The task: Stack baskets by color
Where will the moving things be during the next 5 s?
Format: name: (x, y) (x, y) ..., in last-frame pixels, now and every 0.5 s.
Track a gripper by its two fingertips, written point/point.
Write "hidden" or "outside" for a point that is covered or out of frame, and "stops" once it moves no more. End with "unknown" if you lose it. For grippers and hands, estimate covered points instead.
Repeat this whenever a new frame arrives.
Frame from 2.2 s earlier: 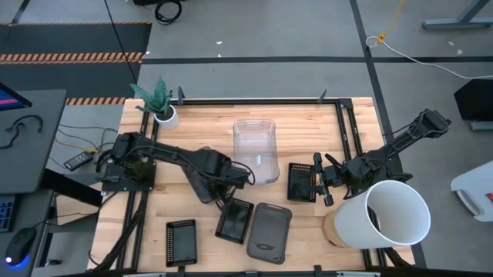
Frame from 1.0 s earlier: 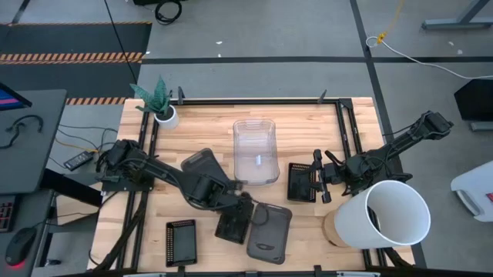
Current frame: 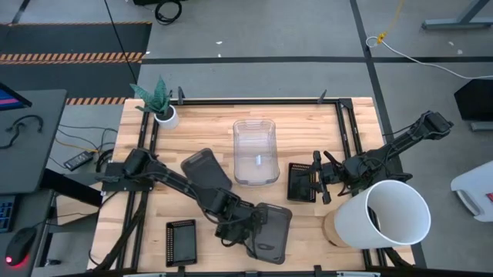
grey translucent basket: (269, 233) (270, 234) (270, 234) (277, 229) (271, 225) (226, 196) (208, 182) stops
robot's left gripper: (257, 218)/(250, 217) (260, 224)/(254, 224) (257, 226)/(254, 225) (260, 228)/(260, 228) (251, 239)/(251, 239) (211, 211)/(211, 211) (191, 196)/(191, 196) (193, 188)/(193, 188) (186, 180)/(186, 180) (191, 189)/(191, 189) (192, 192)/(192, 193)

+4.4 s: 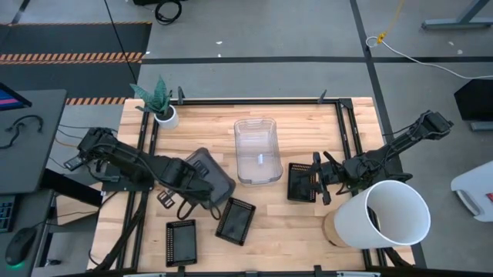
robot's left gripper: (190, 187)/(190, 187) (194, 192)/(194, 192) (194, 190)/(191, 195) (212, 194)/(214, 203) (233, 224)/(234, 231) (221, 243)/(224, 252) (193, 241)/(194, 245) (178, 237)/(178, 237) (167, 239)/(172, 243) (190, 263)/(194, 270) (180, 269)/outside
robot's right gripper: (297, 185)/(296, 177) (298, 187)/(296, 178) (298, 186)/(296, 178) (296, 183)/(295, 175) (295, 179)/(293, 170) (293, 173)/(292, 164) (293, 174)/(292, 165) (294, 176)/(292, 167) stops

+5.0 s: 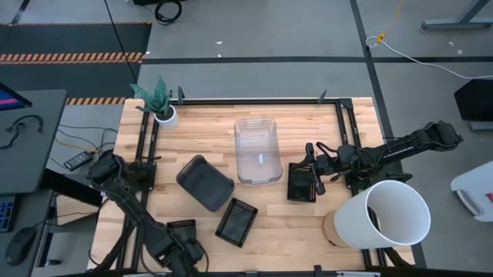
small black perforated basket: (181, 242) (181, 242) (182, 242) (181, 242) (180, 242) (179, 256) (211, 239) (236, 219) stops
robot's left gripper: (180, 269)/outside (182, 266)/(182, 274) (184, 263)/(185, 270) (185, 258)/(185, 272) (183, 262)/(183, 266) outside (197, 263)/(197, 263) (228, 238)/(228, 238) (229, 237)/(229, 237) (228, 238)/(228, 239) (229, 233)/(227, 243)

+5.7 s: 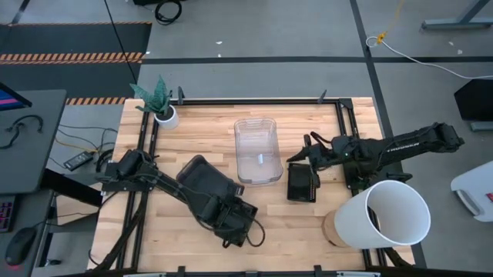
robot's left gripper: (240, 203)/(239, 210) (242, 201)/(241, 204) (238, 225)/(237, 225) (229, 222)/(229, 222) (219, 216)/(219, 216) (205, 210)/(205, 210) (196, 189)/(196, 189) (185, 173)/(185, 173) (182, 168)/(182, 168) (180, 165)/(180, 165) (183, 171)/(183, 171)
robot's right gripper: (287, 168)/(285, 161) (280, 166)/(280, 159) (279, 177)/(279, 170) (281, 196)/(282, 189) (269, 208)/(270, 200) (254, 219)/(255, 211) (245, 225)/(246, 218) (240, 230)/(240, 222) (231, 242)/(231, 233) (223, 241)/(222, 233) (220, 242)/(219, 234)

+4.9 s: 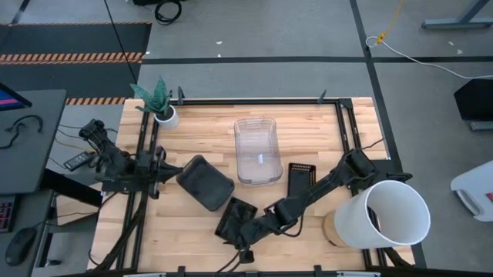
small black perforated basket: (236, 222) (236, 222) (236, 222) (236, 222) (237, 222) (243, 224) (250, 226) (255, 228) stops
small black perforated basket: (236, 222) (236, 222) (236, 222) (236, 222) (237, 223) (243, 224) (250, 226) (255, 228) stops
robot's right gripper: (224, 242)/(223, 234) (229, 247)/(227, 236) (238, 250)/(234, 233) (245, 246)/(239, 231) (232, 234)/(232, 219) (249, 238)/(248, 224) (265, 230)/(263, 216) (285, 214)/(285, 202) (297, 205)/(298, 195) (300, 204)/(301, 196) (301, 204)/(301, 204)

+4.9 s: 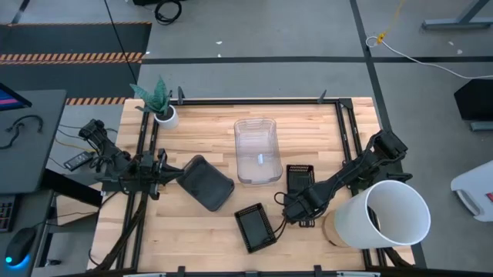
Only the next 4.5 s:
small black perforated basket: (300, 184) (300, 170) (282, 181) (264, 210) (259, 222) (258, 223) stops
robot's right gripper: (301, 203)/(301, 202) (299, 194)/(299, 194) (282, 200)/(282, 199) (272, 233)/(272, 233) (265, 252)/(265, 252) (263, 244)/(263, 243) (264, 245)/(263, 242) (258, 243)/(254, 231) (250, 222)/(247, 212) (270, 195)/(267, 186)

